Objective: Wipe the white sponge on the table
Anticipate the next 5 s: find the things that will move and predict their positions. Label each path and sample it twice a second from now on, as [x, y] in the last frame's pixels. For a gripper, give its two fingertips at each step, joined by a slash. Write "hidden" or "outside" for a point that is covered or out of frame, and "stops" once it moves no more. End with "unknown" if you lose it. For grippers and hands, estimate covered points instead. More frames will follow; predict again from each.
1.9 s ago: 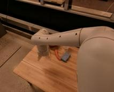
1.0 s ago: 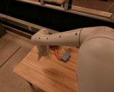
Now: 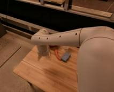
robot's right gripper: [40, 60]/[51, 59] [40, 60]/[51, 59] [44, 53]/[54, 57] [56, 55]/[66, 59] [69, 55]/[80, 57] [68, 51]/[78, 54] [65, 52]/[75, 55] [64, 53]/[73, 56] [63, 54]/[72, 57] stops

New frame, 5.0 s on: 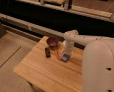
blue-gray sponge: [66, 57] [66, 57] [66, 57] [66, 57] [66, 57] [66, 58] [64, 56] [64, 57] [65, 58] [67, 58] [69, 57]
red chili pepper: [57, 55] [57, 55] [57, 55] [57, 55] [57, 55] [57, 55] [57, 55] [57, 55] [54, 57] stops
robot's right gripper: [63, 54]/[72, 57] [64, 53]/[73, 56] [66, 53]/[75, 56] [64, 51]/[72, 55] [64, 53]/[72, 57] [66, 55]/[71, 57] [67, 54]/[68, 54] [67, 55]/[67, 55] [68, 56]/[69, 56] [69, 55]/[70, 56] [73, 56]/[73, 56]

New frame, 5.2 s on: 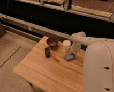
blue-gray sponge: [70, 57] [67, 53] [61, 56] [62, 60] [66, 61] [70, 60] [73, 58] [67, 56] [62, 56] [58, 56] [57, 60]
red chili pepper: [54, 57] [54, 57] [54, 57] [54, 57] [53, 57] [53, 57] [53, 57] [53, 57] [53, 57] [52, 58] [50, 59]
robot's right gripper: [74, 55]/[74, 56] [71, 52]/[71, 52] [65, 54]/[66, 54] [64, 57]/[65, 58] [71, 63]/[71, 63] [78, 64]/[78, 64] [77, 57]/[78, 57] [70, 54]/[71, 54] [66, 54]/[67, 54] [62, 54]/[62, 54] [60, 57]/[60, 57]

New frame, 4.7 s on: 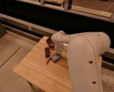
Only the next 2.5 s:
blue-gray sponge: [56, 58] [57, 61] [64, 63] [71, 61] [71, 57] [67, 56]
robot's right gripper: [60, 55]/[61, 55] [61, 59]/[62, 59] [70, 62]/[70, 62] [76, 60]/[77, 61] [76, 56]/[76, 56] [72, 55]/[72, 55]

